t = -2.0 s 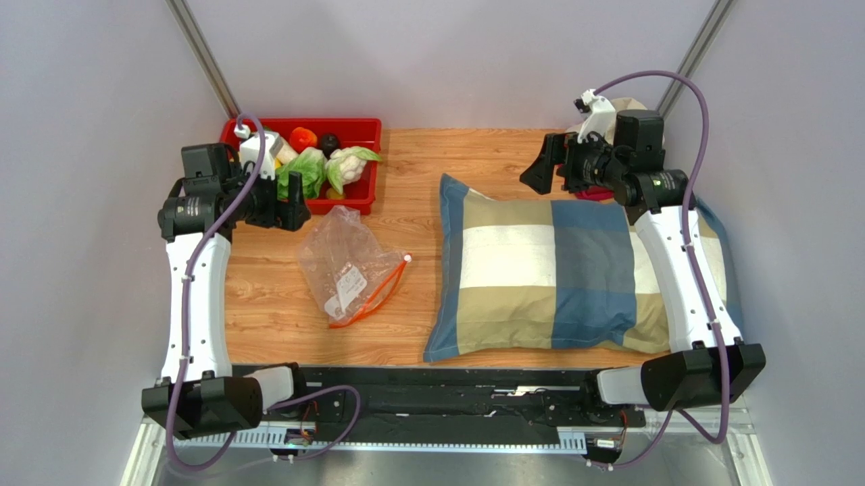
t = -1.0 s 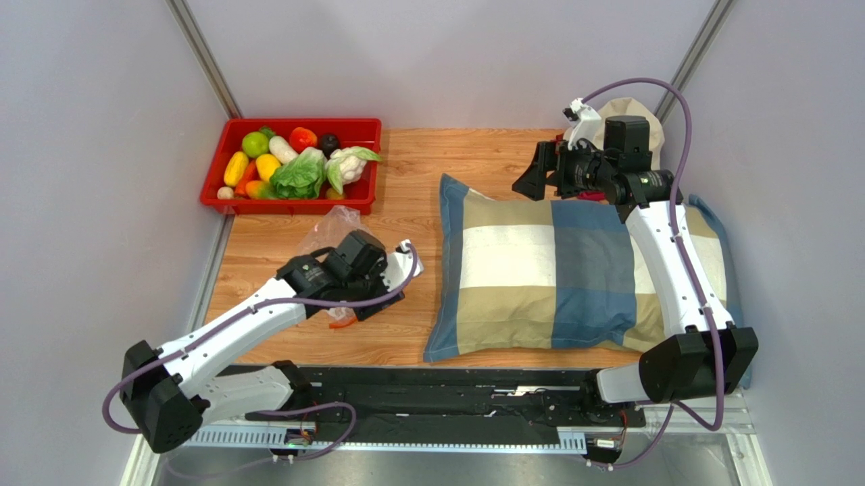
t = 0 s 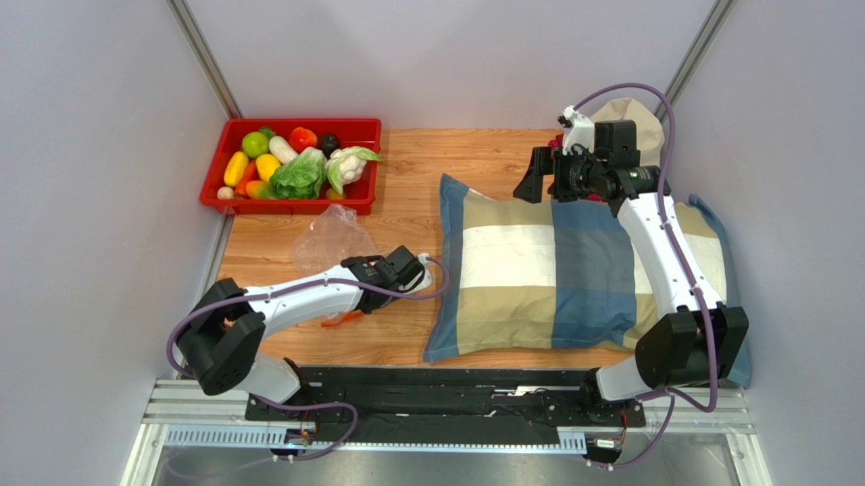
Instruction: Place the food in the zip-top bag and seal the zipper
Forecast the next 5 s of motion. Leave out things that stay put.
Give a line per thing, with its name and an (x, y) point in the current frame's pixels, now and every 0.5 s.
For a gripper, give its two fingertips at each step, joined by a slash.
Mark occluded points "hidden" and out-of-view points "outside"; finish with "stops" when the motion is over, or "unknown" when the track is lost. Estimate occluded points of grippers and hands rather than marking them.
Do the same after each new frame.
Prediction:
clear zip-top bag with orange zipper: (345, 265) (384, 226) (404, 179) (408, 177) (399, 182) (397, 181) (401, 178) (395, 179) (397, 178) (405, 174) (408, 173)
robot's left gripper: (361, 285)/(366, 297) (378, 210)/(378, 210) (392, 179)/(392, 179) (393, 170)/(393, 170) (387, 176)/(387, 176) (384, 177)/(384, 177) (370, 178)/(370, 178) (382, 178)/(382, 178) (383, 174)/(383, 174) (356, 167)/(356, 167) (324, 172)/(349, 162)
robot's right gripper: (515, 194)/(546, 190) (506, 174)/(535, 173) (450, 169)/(471, 161) (410, 178)/(431, 173) (405, 167)/(426, 158) (413, 169)/(413, 169) (430, 164)/(431, 163) (417, 177)/(422, 176) (418, 175)/(419, 175) (440, 163)/(440, 163) (437, 180)/(437, 180)

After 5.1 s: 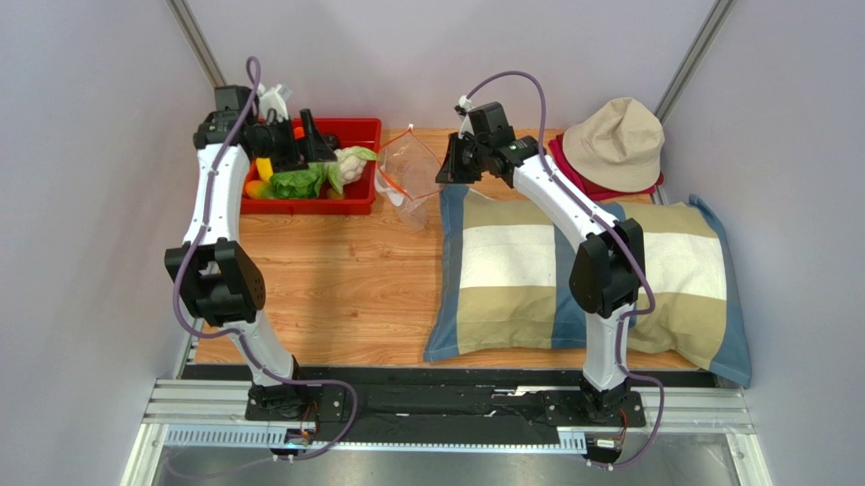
clear zip-top bag with orange zipper: (408, 173) (411, 163) (402, 173) (401, 176) (397, 171) (397, 170) (385, 167) (388, 171) (383, 163) (369, 167) (369, 199)
green lettuce head: (299, 175) (299, 175) (299, 177) (301, 170) (297, 150) (354, 201) (364, 205) (364, 189) (359, 161) (374, 174) (388, 210)
robot's left gripper: (309, 165)/(335, 157) (279, 167)/(309, 172) (289, 175)/(318, 183) (301, 177)/(301, 177) (295, 156)/(295, 156) (350, 204)/(350, 204) (364, 206)/(364, 206) (367, 192)/(367, 192) (364, 167)/(364, 167) (353, 176)/(369, 164) (314, 166)/(342, 158)
robot's right gripper: (437, 180)/(437, 180) (435, 164)/(435, 164) (426, 165)/(426, 165) (427, 170)/(427, 170) (414, 165)/(414, 165) (406, 165)/(406, 165) (392, 171)/(392, 171) (386, 185)/(386, 185) (370, 172)/(370, 172) (360, 150)/(360, 150) (374, 161)/(374, 161)

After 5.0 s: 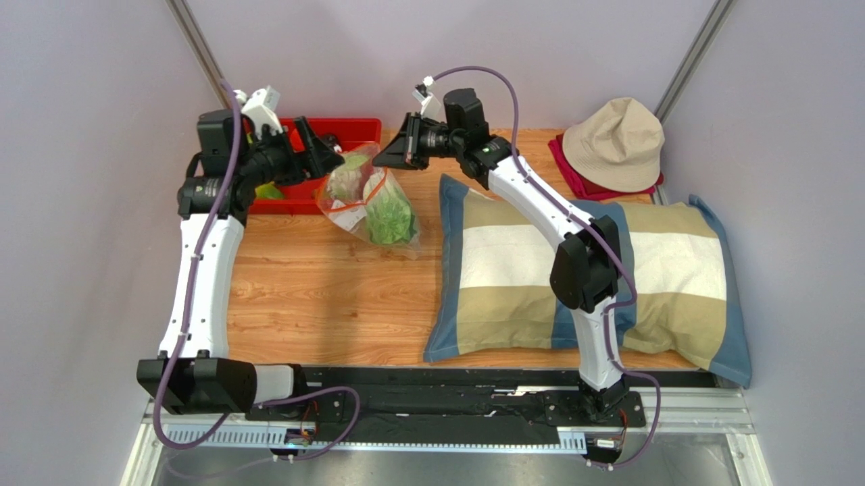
clear zip-top bag with orange zipper: (369, 200) (386, 205) (400, 203) stops
yellow squash: hidden (269, 171) (269, 171) (269, 171) (269, 173) (267, 172) (265, 173) (256, 145) (330, 100) (377, 165) (390, 190)
robot's left gripper: (314, 166)/(342, 158) (284, 155)/(314, 147) (285, 162)/(311, 154) (250, 164)/(276, 153) (255, 177)/(282, 168) (253, 164)/(279, 157) (255, 183)/(278, 180) (244, 151)/(267, 148) (321, 118)/(341, 120) (374, 184)/(389, 180) (373, 178)/(396, 170)
robot's right gripper: (374, 161)/(374, 161) (410, 183)/(410, 183) (426, 181)/(426, 181) (426, 179)/(426, 179) (426, 179)/(426, 179) (426, 177)/(426, 177) (425, 176)/(425, 176) (425, 176)/(425, 176) (422, 175)/(422, 175) stops

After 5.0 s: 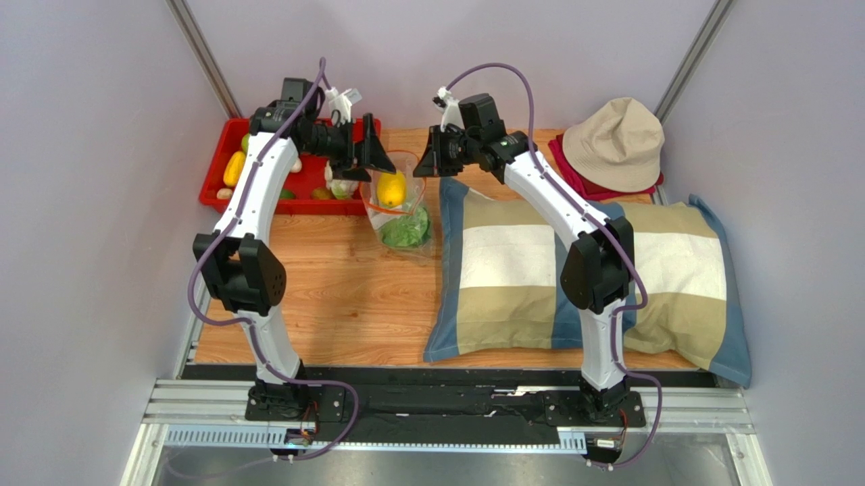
yellow squash: (391, 190) (383, 209) (385, 208) (385, 208) (385, 208) (384, 208) (384, 208) (387, 211) (388, 215) (390, 217) (385, 211)
white radish with green leaves: (284, 153) (284, 153) (284, 153) (283, 154) (281, 143) (303, 111) (389, 160) (394, 174) (395, 179) stops
robot's left gripper: (373, 178)/(396, 170) (302, 110)/(335, 106) (271, 150)/(297, 144) (264, 156)/(290, 150) (275, 162)/(284, 160) (299, 89)/(314, 89) (381, 171)/(394, 175) (379, 191)/(391, 198) (384, 180)/(395, 186) (381, 196)/(390, 206) (386, 176)/(399, 178)

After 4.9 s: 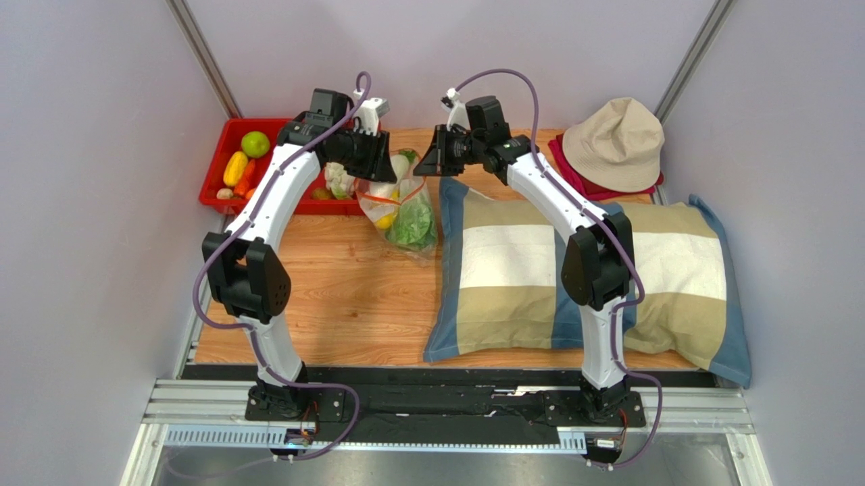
white radish with green leaves: (391, 180) (392, 190) (397, 194) (399, 196) (402, 193) (403, 193) (405, 193) (417, 208) (416, 218) stops
green and orange mango: (270, 194) hidden (270, 194) (270, 194) (276, 188) (280, 181) (362, 116) (397, 183) stops
robot's left gripper: (384, 176)/(396, 179) (377, 182)/(405, 182) (300, 166)/(328, 159) (250, 190)/(281, 179) (263, 193)/(291, 182) (274, 185)/(295, 177) (349, 88)/(374, 92) (392, 174)/(414, 183) (392, 177)/(418, 184) (339, 143)/(366, 148) (372, 195)/(377, 196)

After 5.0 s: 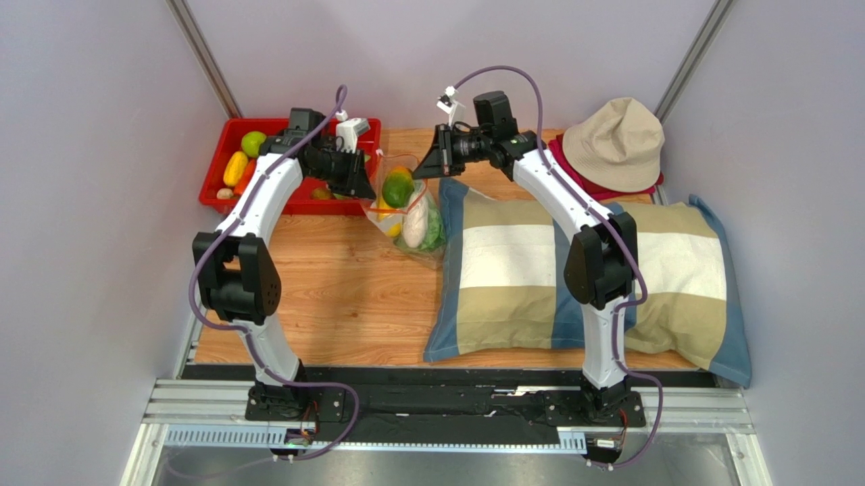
clear zip-top bag with orange zipper: (407, 205) (378, 229) (407, 251) (408, 251) (407, 251) (404, 250) (404, 250) (399, 250) stops
green lettuce head: (424, 224) (365, 252) (404, 277) stops
yellow squash: (391, 217) (370, 235) (407, 258) (407, 257) (407, 256) (404, 255) (404, 255) (401, 263) stops
white radish with green leaves: (415, 220) (402, 243) (433, 259) stops
green and orange mango: (397, 186) (393, 204) (402, 226) (406, 227) (402, 227) (398, 226) (397, 225) (392, 231) (391, 236) stops
small brown kiwi: (322, 193) hidden hidden (322, 193) (321, 193) (318, 192) (310, 191) (329, 155) (369, 191) (395, 233) (403, 269)
robot's left gripper: (374, 196)/(376, 197) (395, 212)/(395, 212) (368, 217)/(385, 222) (309, 134)/(329, 131) (300, 186)/(324, 183) (311, 194)/(334, 194) (305, 195)/(326, 196) (294, 141)/(317, 142) (357, 175)/(374, 181) (384, 212)/(404, 226) (325, 188)/(351, 198)
robot's right gripper: (413, 176)/(413, 176) (403, 192)/(403, 192) (410, 211)/(410, 211) (413, 214)/(413, 214) (414, 211)/(414, 211) (411, 206)/(411, 206) (411, 206)/(411, 206) (405, 209)/(405, 209) stops

